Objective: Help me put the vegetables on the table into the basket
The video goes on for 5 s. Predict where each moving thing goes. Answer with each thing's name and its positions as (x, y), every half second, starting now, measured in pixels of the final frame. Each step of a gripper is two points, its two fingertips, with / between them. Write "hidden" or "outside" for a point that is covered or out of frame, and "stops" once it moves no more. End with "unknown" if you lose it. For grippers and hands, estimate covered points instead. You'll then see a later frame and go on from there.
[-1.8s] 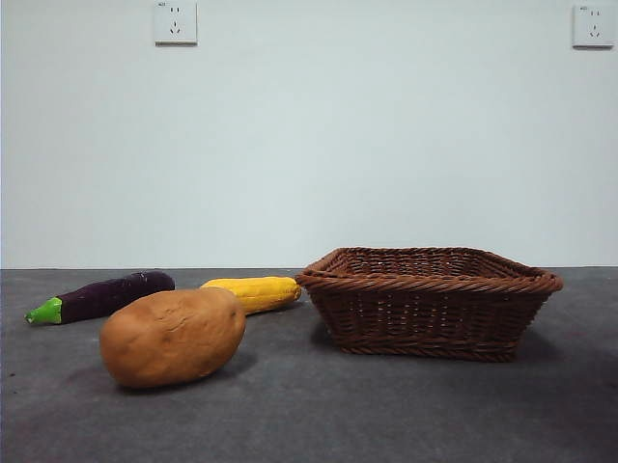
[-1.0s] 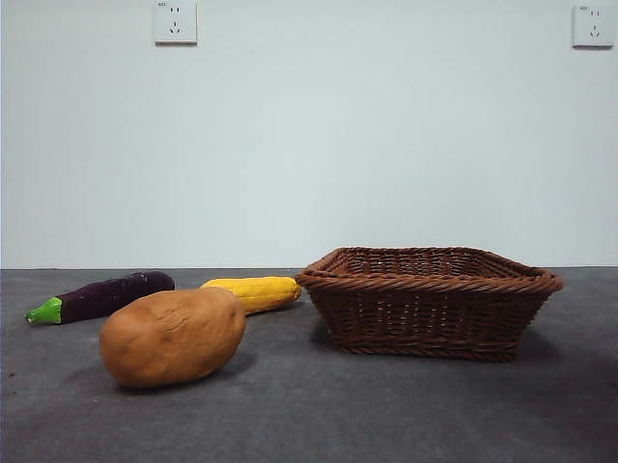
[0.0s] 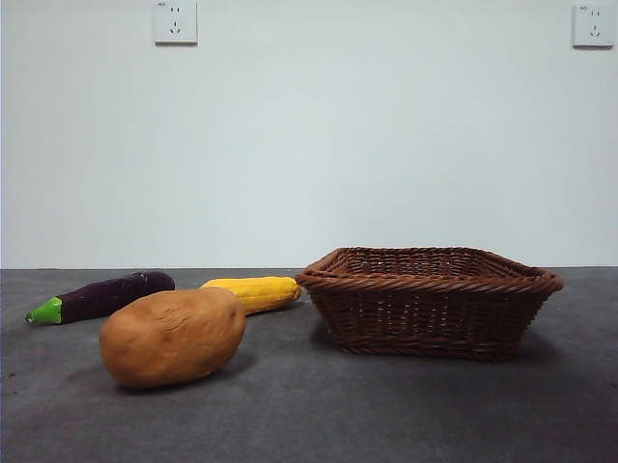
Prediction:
brown wicker basket: (429, 303) (429, 303) (429, 303) (429, 303) (429, 303) (450, 301) (506, 217) (530, 165) (529, 162) (529, 164) (526, 168)
yellow corn cob: (250, 295) (250, 295) (250, 295) (250, 295) (250, 295) (250, 295) (250, 295) (250, 295) (249, 295) (250, 287) (286, 215)
left gripper: outside outside (52, 104)/(59, 97) (64, 132)/(72, 125) (69, 138)/(77, 131) (86, 143)/(94, 136) (158, 165)/(186, 155) (207, 222)/(252, 216) (224, 280)/(269, 282) (237, 281)/(262, 286) (269, 205)/(303, 205)
right gripper: outside outside (588, 86)/(616, 130) (500, 164)/(575, 212) (476, 245)/(546, 273) (496, 275)/(529, 283) (561, 189)/(574, 192) (595, 134)/(608, 138) (599, 129)/(613, 134) (602, 130)/(614, 135) (599, 134)/(611, 138)

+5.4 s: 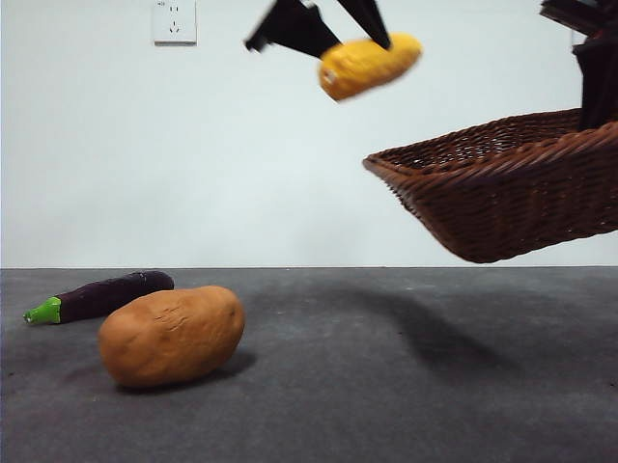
brown wicker basket: (516, 181) (504, 185) (508, 189) (508, 189) (508, 190) (508, 191) (501, 189) (463, 179) (448, 178) (460, 185) (459, 190)
yellow corn cob: (370, 67) (433, 176) (443, 192) (443, 192) (444, 193) (445, 194) (433, 192) (376, 183) (351, 185) (363, 193) (366, 197)
brown potato: (172, 337) (172, 337) (172, 337) (172, 337) (172, 337) (201, 291) (347, 81) (429, 77) (461, 136) (480, 145) (486, 151)
left gripper: (344, 58)/(388, 47) (399, 158)/(458, 109) (317, 32)/(362, 5) outside (141, 298)/(199, 311) (180, 302)/(234, 310) (315, 106)/(397, 50) (394, 101)/(462, 2) (278, 125)/(348, 46) (116, 178)/(181, 173) (97, 303)/(151, 314)
right gripper: (583, 145)/(598, 148) (568, 144)/(583, 147) (571, 149)/(587, 151) (572, 150)/(587, 152) (571, 152)/(586, 154) (571, 152)/(586, 154) (560, 150)/(575, 151) (510, 134)/(527, 133) (492, 125)/(509, 123) (502, 133)/(519, 131) (502, 137)/(519, 135)

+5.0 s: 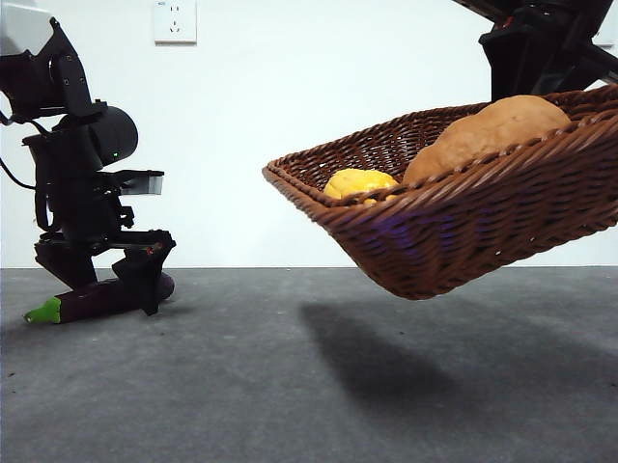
brown wicker basket: (460, 190) (458, 189) (459, 188) (461, 188) (463, 206) (465, 228) (469, 265) (480, 295) stops
yellow corn cob: (366, 197) (362, 194) (362, 194) (363, 196) (381, 206) (401, 218) (407, 254) (415, 283) stops
brown potato: (487, 150) (480, 152) (478, 150) (483, 148) (476, 172) (465, 202) (470, 245) (485, 278) stops
purple eggplant with green stem: (101, 297) (137, 187) (258, 67) (372, 124) (402, 168) (419, 192) (431, 233) (444, 265) stops
left gripper: (96, 303)/(152, 314) (138, 187)/(175, 195) (254, 67)/(301, 62) (358, 107)/(416, 55) outside outside outside outside outside outside outside
right gripper: (502, 137)/(519, 135) (498, 136)/(516, 134) (498, 135)/(516, 133) (501, 134)/(519, 132) (503, 161)/(518, 161) (505, 195)/(517, 196) (500, 234)/(529, 240) (506, 254)/(567, 269) outside outside outside

